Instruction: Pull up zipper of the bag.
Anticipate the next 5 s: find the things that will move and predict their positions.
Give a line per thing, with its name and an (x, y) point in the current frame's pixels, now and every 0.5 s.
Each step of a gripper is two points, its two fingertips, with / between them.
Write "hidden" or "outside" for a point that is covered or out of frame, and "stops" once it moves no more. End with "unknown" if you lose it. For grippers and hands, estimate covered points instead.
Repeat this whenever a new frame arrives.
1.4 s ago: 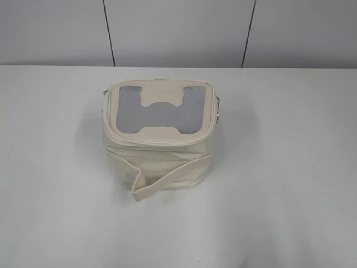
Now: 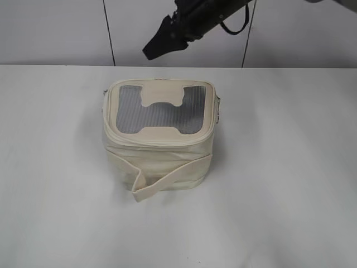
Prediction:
metal ring zipper pull: (104, 102) (101, 102) (99, 103) (98, 103) (97, 102) (98, 102) (98, 102) (99, 103) (95, 107) (91, 111) (88, 103)
robot's left gripper: outside outside outside (36, 101)/(59, 112) (73, 112)/(93, 125) (78, 107)/(97, 120) (84, 112)/(102, 125) (98, 98)/(106, 104) (106, 112)/(106, 112) (91, 124)/(91, 124) (82, 107)/(82, 107)
robot's right gripper: (141, 57)/(149, 51) (123, 91)/(131, 86) (127, 91)/(129, 90) (127, 92)/(129, 91) (127, 92)/(129, 91) (127, 92)/(129, 91) (127, 92)/(129, 91) (127, 92)/(129, 91) (127, 92)/(129, 91) (125, 94)/(127, 94) (123, 95)/(125, 95)

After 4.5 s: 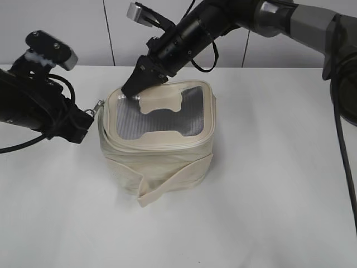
cream bag with mesh lid: (157, 137) (157, 138) (156, 139) (155, 138) (154, 137) (152, 140) (147, 142) stops
metal ring zipper pull: (91, 112) (88, 104) (87, 111) (95, 87) (100, 81) (83, 103) (78, 135) (106, 162) (150, 170) (153, 169) (146, 167)
metal ring zipper pull: hidden hidden hidden (213, 113) (213, 115) (213, 113) hidden (204, 116) stops
robot's left gripper: (91, 125)/(91, 125) (82, 106)/(82, 106) (82, 117)/(82, 117) (91, 80)/(91, 80) (105, 76)/(105, 76) (68, 105)/(68, 105) (63, 154)/(63, 154) (116, 182)/(116, 182) (175, 194)/(175, 194) (107, 135)/(121, 143) (115, 69)/(127, 74)
robot's right gripper: (125, 94)/(127, 94) (123, 95)/(125, 95) (122, 96)/(123, 95) (124, 92)/(125, 92) (125, 89)/(127, 89) (119, 94)/(120, 94) (117, 94)/(119, 94) (120, 90)/(122, 90) (121, 90)/(122, 90) (152, 67)/(162, 70) (218, 72)/(226, 77)

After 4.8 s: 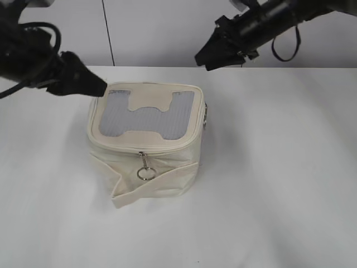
metal ring zipper pull: (206, 117) (206, 117) (206, 117) (206, 117) (205, 118) (204, 120) (205, 121) (207, 124) (201, 131) (181, 146) (162, 160)
robot's left gripper: (92, 85)/(105, 90) (152, 51)/(160, 58) (189, 81)/(193, 90) (189, 94)/(193, 102) (187, 95)/(188, 97) stops
robot's right gripper: (198, 63)/(206, 68) (239, 100)/(249, 102) (235, 120)/(244, 122) (217, 126)/(226, 126) (217, 133)/(227, 133) (209, 131)/(218, 130) (198, 133)/(208, 130) (198, 130)/(199, 129) (219, 146)/(219, 146) (202, 171)/(202, 171) (154, 177)/(154, 177)

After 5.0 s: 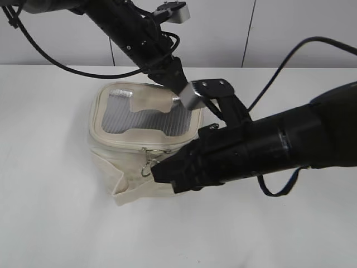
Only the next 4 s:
metal ring zipper pull: (148, 164) (143, 161) (141, 162) stops
metal ring zipper pull: (162, 160) (151, 162) (151, 164) (151, 163) (147, 164) stops
robot's left gripper: (187, 94)/(189, 95) (189, 93)/(193, 94) (171, 54)/(180, 55) (12, 42)/(27, 46) outside stops
robot's right gripper: (154, 177)/(154, 177) (121, 190)/(129, 186) (217, 185)/(239, 176) (351, 210)/outside outside stops

